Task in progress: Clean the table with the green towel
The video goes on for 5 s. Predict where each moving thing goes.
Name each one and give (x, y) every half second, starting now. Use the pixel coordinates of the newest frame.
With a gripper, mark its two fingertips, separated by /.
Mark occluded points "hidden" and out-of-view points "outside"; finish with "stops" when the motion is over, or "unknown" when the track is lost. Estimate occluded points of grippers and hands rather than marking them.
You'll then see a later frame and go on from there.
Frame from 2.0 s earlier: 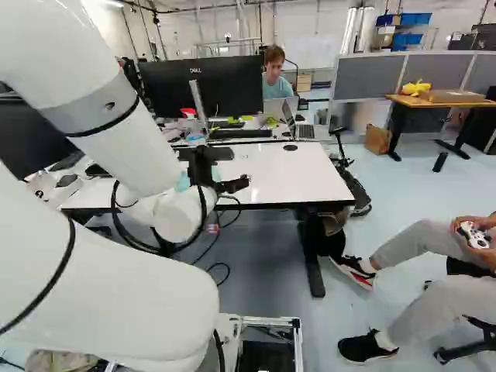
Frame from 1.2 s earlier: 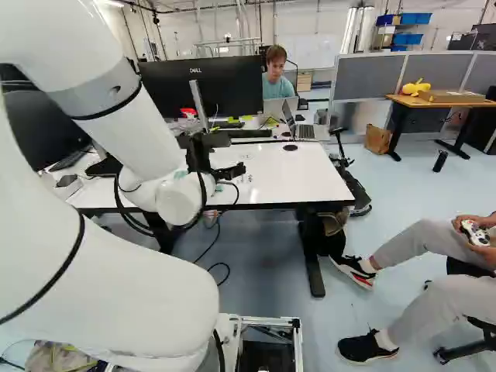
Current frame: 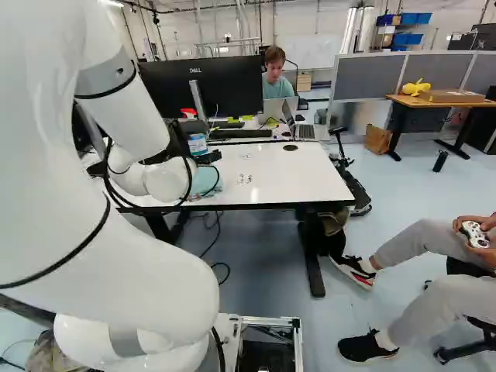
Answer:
green towel: (198, 183) (198, 183) (198, 183) (198, 183) (198, 183) (198, 182) (198, 180) (201, 178) (208, 178) (215, 178) (223, 178)
robot's right gripper: (185, 157)/(218, 154) (189, 164)/(221, 161) (190, 175)/(221, 171) (190, 182)/(220, 178) (195, 182)/(216, 179) (203, 182)/(209, 181) (202, 176)/(207, 176) (201, 169)/(205, 168) (205, 169)/(210, 169) (215, 171)/(220, 171) (227, 172)/(232, 172)

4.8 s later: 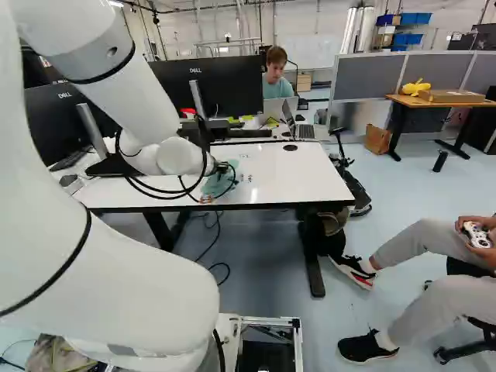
green towel: (219, 178) (229, 178) (237, 179) (237, 184) (237, 186) (237, 187) (241, 182) (243, 177) (241, 173) (235, 174) (230, 179)
robot's right gripper: (222, 172)/(227, 171) (235, 171)/(239, 171) (239, 171)/(244, 172) (240, 179)/(245, 179) (240, 182)/(245, 182) (240, 185)/(245, 185) (244, 181)/(249, 181) (250, 174)/(255, 175) (246, 170)/(251, 170) (236, 172)/(241, 172) (232, 178)/(237, 178)

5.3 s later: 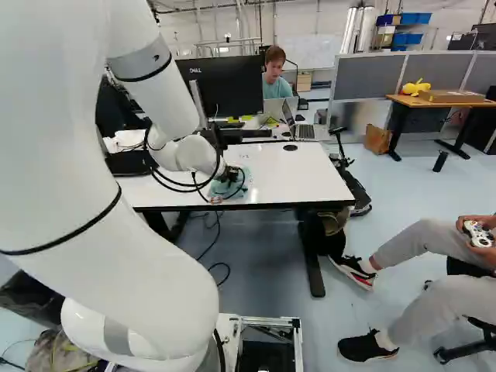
green towel: (229, 183) (235, 187) (245, 184) (249, 178) (245, 172) (236, 172) (232, 179) (231, 184) (230, 183) (226, 180) (217, 180)
robot's right gripper: (232, 182)/(237, 182) (242, 185)/(246, 185) (251, 182)/(256, 183) (254, 176)/(258, 176) (249, 170)/(253, 171) (239, 171)/(244, 171) (233, 177)/(238, 177) (236, 183)/(241, 183) (239, 181)/(243, 181) (227, 174)/(232, 174) (216, 175)/(220, 175)

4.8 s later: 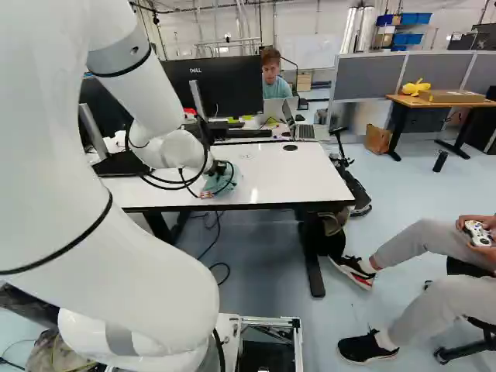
green towel: (220, 180) (212, 181) (213, 183) (217, 182) (226, 179) (235, 176) stops
robot's right gripper: (220, 175)/(225, 174) (212, 176)/(217, 176) (215, 179)/(219, 179) (215, 178)/(220, 178) (227, 173)/(232, 174) (240, 171)/(244, 171) (243, 174)/(247, 175) (243, 176)/(247, 177) (242, 177)/(247, 177) (236, 175)/(240, 176) (245, 176)/(250, 177)

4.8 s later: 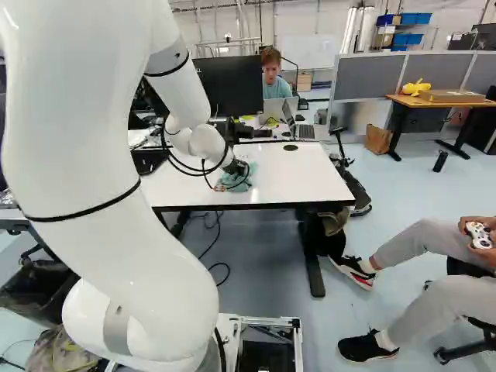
green towel: (237, 177) (238, 180) (239, 183) (236, 179) (238, 173) (242, 175) (240, 178) (230, 178) (222, 177) (217, 179) (216, 178)
robot's right gripper: (241, 176)/(245, 176) (251, 177)/(256, 178) (243, 181)/(247, 182) (240, 177)/(244, 178) (242, 171)/(247, 172) (251, 173)/(255, 174) (243, 177)/(248, 178) (232, 175)/(236, 176) (223, 170)/(228, 170) (215, 174)/(220, 174) (215, 174)/(220, 174)

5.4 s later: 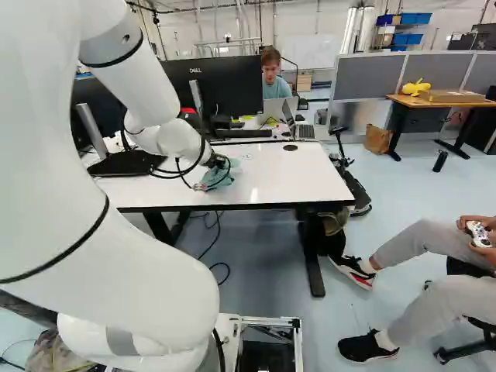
green towel: (219, 174) (230, 167) (235, 161) (237, 155) (239, 153) (240, 153) (242, 155) (242, 157) (243, 158) (244, 158) (247, 158)
robot's right gripper: (221, 168)/(226, 168) (233, 160)/(237, 161) (236, 155)/(241, 156) (238, 150)/(242, 151) (238, 146)/(242, 146) (240, 146)/(243, 146) (243, 151)/(247, 151) (244, 155)/(248, 155) (244, 158)/(248, 158) (245, 159)/(248, 160) (253, 158)/(257, 159)

